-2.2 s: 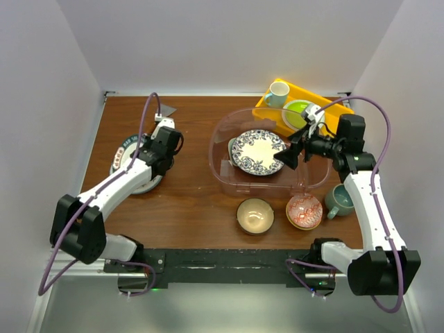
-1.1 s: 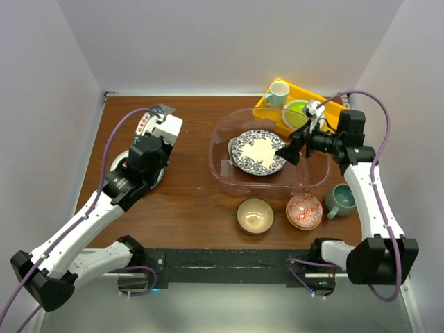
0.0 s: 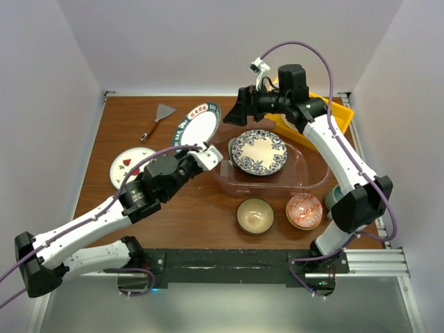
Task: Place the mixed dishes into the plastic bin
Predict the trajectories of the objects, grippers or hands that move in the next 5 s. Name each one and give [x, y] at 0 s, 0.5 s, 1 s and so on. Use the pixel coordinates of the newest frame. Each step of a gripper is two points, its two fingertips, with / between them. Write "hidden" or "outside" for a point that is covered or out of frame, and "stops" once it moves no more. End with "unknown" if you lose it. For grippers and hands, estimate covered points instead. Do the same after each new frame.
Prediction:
white plate with green lettered rim: [197, 128] [201, 130] [199, 133] [199, 135] [208, 144] [215, 142] [224, 138] [234, 136] [243, 136] [252, 136] [260, 138]
robot's left gripper: [202, 145]/[203, 146] [208, 146]/[209, 148] [211, 148]/[212, 150] [216, 151]/[218, 155] [211, 142]/[229, 166] [208, 145]/[226, 169] [195, 148]/[215, 171] [176, 144]/[199, 163] [161, 141]/[186, 156] [140, 145]/[166, 151] [141, 150]/[166, 154]
robot's right gripper: [223, 120]/[237, 113] [214, 120]/[230, 121] [222, 121]/[227, 122] [223, 122]/[224, 122] [229, 132]/[229, 132] [236, 129]/[237, 129] [246, 125]/[247, 125] [257, 121]/[258, 121] [267, 122]/[267, 122] [276, 125]/[276, 125] [286, 128]/[286, 128]

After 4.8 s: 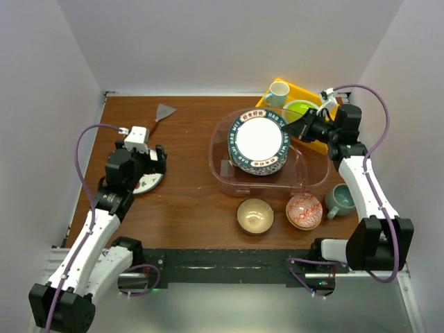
white plate with green lettered rim: [259, 138] [262, 137] [264, 141] [264, 149] [264, 151] stops
robot's right gripper: [283, 128]/[283, 128] [286, 128]/[287, 128] [287, 133]/[288, 133] [286, 140]/[286, 141] [284, 143]/[285, 144] [282, 143]/[288, 145] [280, 142]/[293, 145] [279, 145]/[294, 145] [279, 141]/[295, 133] [286, 139]/[302, 129] [285, 145]/[298, 133]

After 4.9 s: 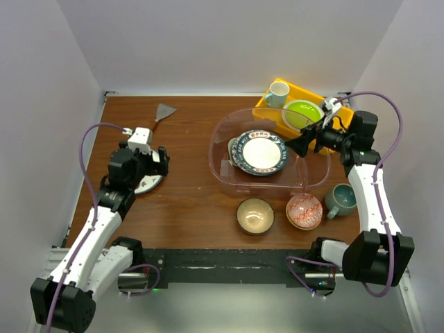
robot's left gripper: [144, 153]/[168, 157] [147, 154]/[171, 159] [149, 155]/[172, 159] [151, 155]/[174, 160] [152, 157]/[175, 162] [153, 160]/[175, 165] [151, 165]/[174, 168] [147, 168]/[169, 170] [150, 172]/[164, 174] stops

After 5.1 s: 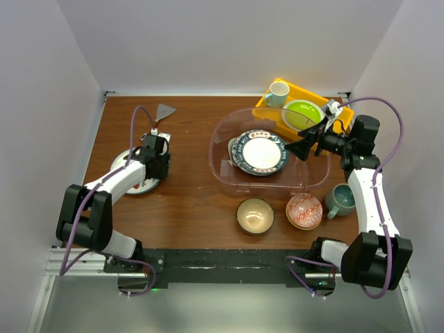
white watermelon pattern plate: [137, 170] [136, 170] [130, 169] [124, 168] [126, 168] [130, 171] [134, 172] [133, 171] [133, 167] [133, 162] [135, 156]
robot's left gripper: [152, 173]/[163, 175] [151, 174]/[161, 176] [145, 174]/[154, 176] [147, 173]/[149, 174] [149, 169]/[149, 169] [157, 170]/[157, 170] [159, 174]/[163, 174] [155, 174]/[163, 177] [154, 175]/[154, 175] [153, 170]/[154, 171] [152, 161]/[153, 162]

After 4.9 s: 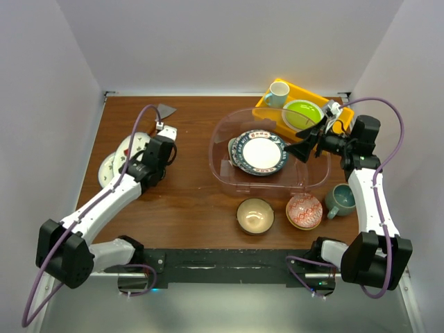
white watermelon pattern plate: [133, 156] [142, 154] [149, 153] [153, 154] [156, 154] [158, 154] [159, 154] [159, 155] [171, 156] [194, 134] [224, 126]
robot's left gripper: [152, 162]/[152, 162] [157, 161]/[158, 161] [162, 161]/[163, 161] [167, 159]/[168, 159] [171, 158]/[172, 159] [175, 158]/[175, 158] [176, 158]/[177, 158] [176, 157]/[179, 158] [164, 141]/[184, 150] [149, 138]/[174, 145] [145, 142]/[170, 148]
robot's right gripper: [285, 147]/[295, 134] [275, 148]/[284, 134] [241, 144]/[248, 127] [216, 138]/[223, 125] [185, 134]/[199, 127] [167, 138]/[186, 136] [167, 139]/[182, 138] [173, 140]/[174, 140] [187, 143]/[188, 143] [215, 118]/[216, 118] [249, 117]/[250, 117]

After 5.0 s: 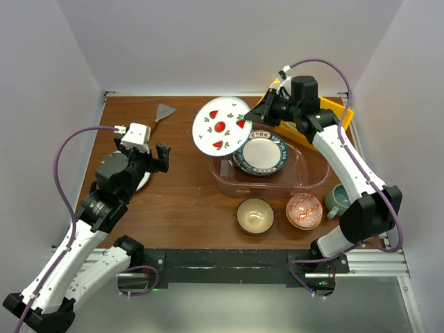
white watermelon pattern plate: [222, 126] [241, 126] [254, 127] [261, 130] [264, 134] [267, 136] [268, 138] [268, 143] [265, 145] [262, 147] [261, 147]
robot's left gripper: [145, 141]/[170, 146] [146, 144]/[170, 150] [148, 151]/[171, 156] [144, 156]/[171, 161] stops
robot's right gripper: [245, 117]/[246, 117] [266, 118]/[267, 118] [282, 116]/[283, 117] [284, 124]/[285, 124] [286, 128]/[287, 128] [288, 130]/[289, 130] [289, 133]/[290, 134] [286, 136]/[291, 138] [282, 142]/[292, 146] [275, 149]/[287, 150] [274, 146]/[289, 145]

